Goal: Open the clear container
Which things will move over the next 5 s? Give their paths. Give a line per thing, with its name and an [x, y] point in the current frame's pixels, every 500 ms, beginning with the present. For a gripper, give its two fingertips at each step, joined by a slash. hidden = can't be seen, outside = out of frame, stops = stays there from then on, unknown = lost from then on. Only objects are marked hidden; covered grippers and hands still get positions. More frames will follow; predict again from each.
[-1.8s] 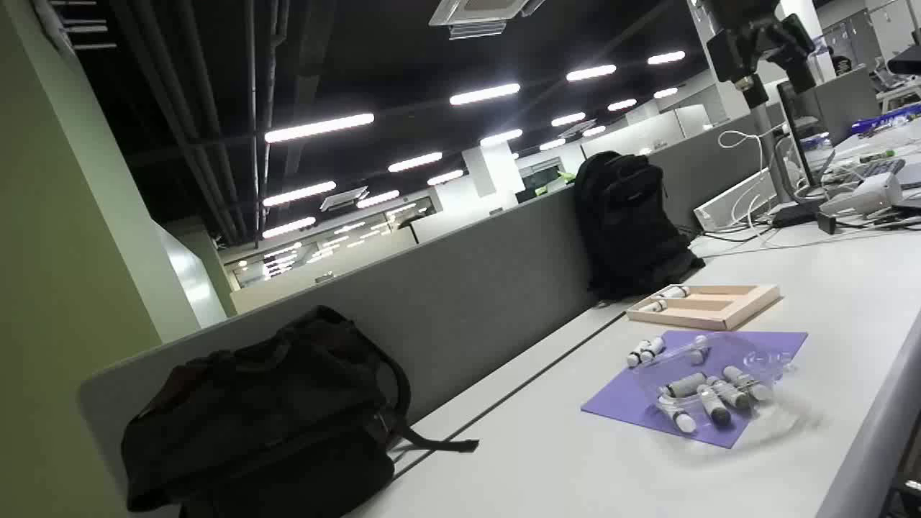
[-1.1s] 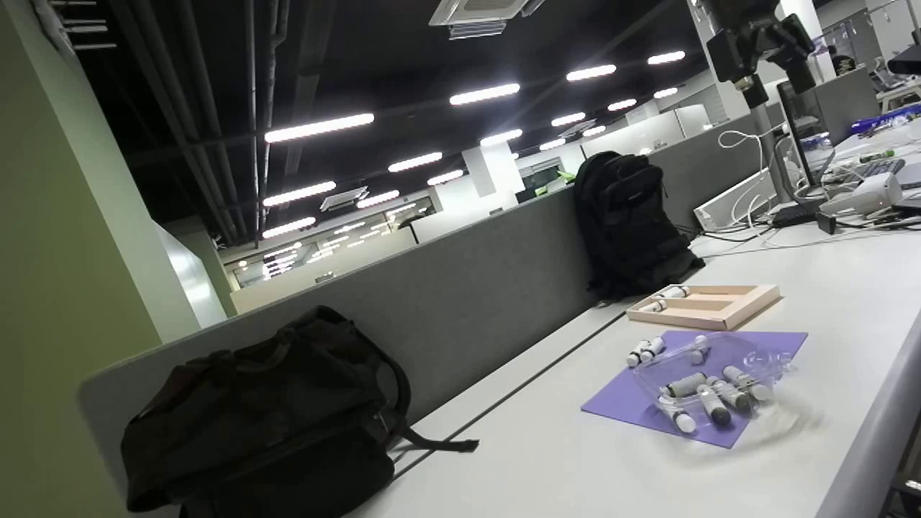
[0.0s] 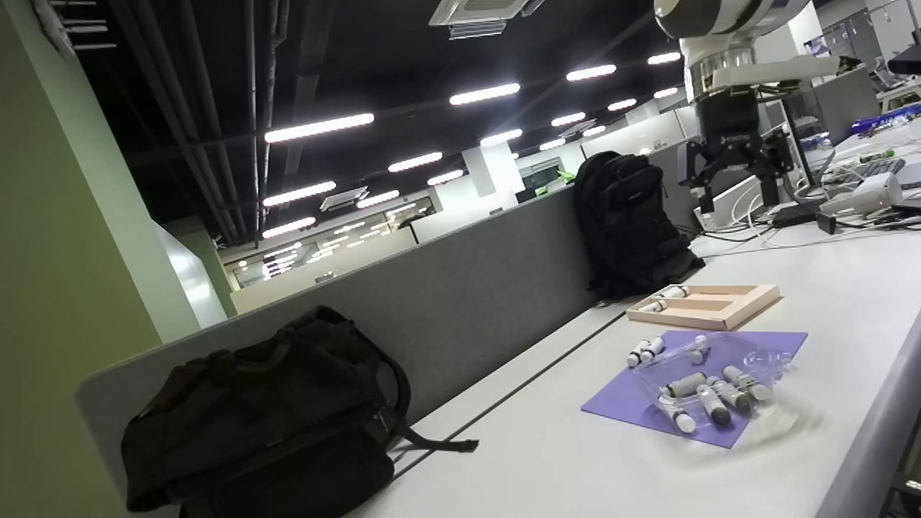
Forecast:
gripper: [769, 206]/[711, 212] [771, 217]/[713, 224] [782, 232]/[727, 240] [814, 285]/[759, 295] [831, 328]/[778, 339] [816, 351]/[763, 356] [801, 358]/[746, 358] [796, 360]/[740, 357] [793, 361]/[736, 357] [786, 363]/[726, 355] [780, 364]/[720, 354]

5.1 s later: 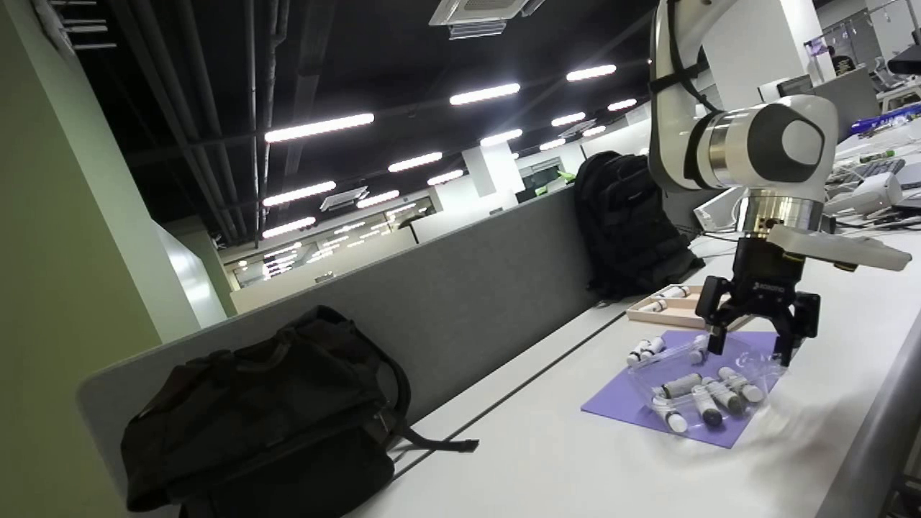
gripper: [781, 364]/[720, 354] [791, 367]/[728, 360] [792, 367]/[728, 361] [786, 366]/[723, 359] [782, 364]/[719, 357] [778, 362]/[715, 355] [777, 359]/[714, 353] [755, 344]/[695, 337] [746, 339]/[689, 331] [737, 333]/[683, 324] [724, 323]/[674, 314]

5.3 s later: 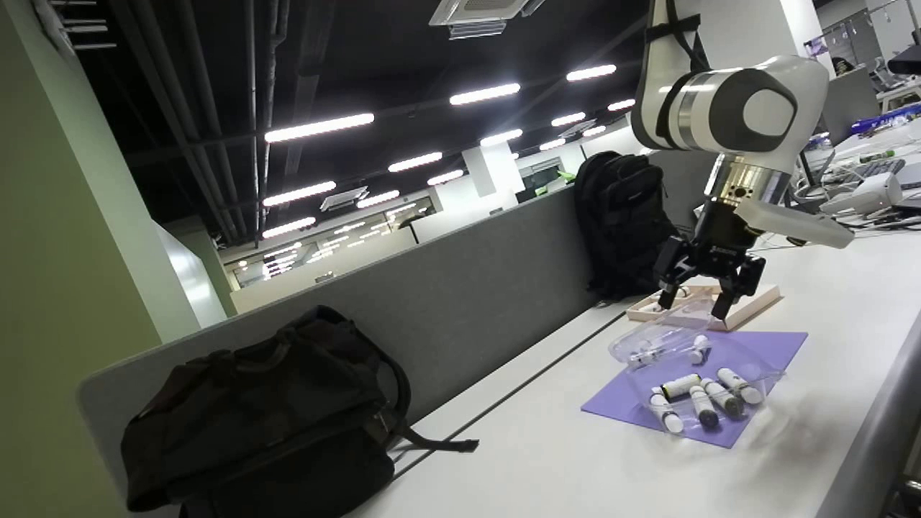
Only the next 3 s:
gripper: [717, 316]/[668, 308] [710, 304]/[663, 295] [711, 291]/[665, 282] [711, 275]/[665, 265] [715, 260]/[670, 251] [729, 265]/[682, 261] [765, 295]/[714, 300]

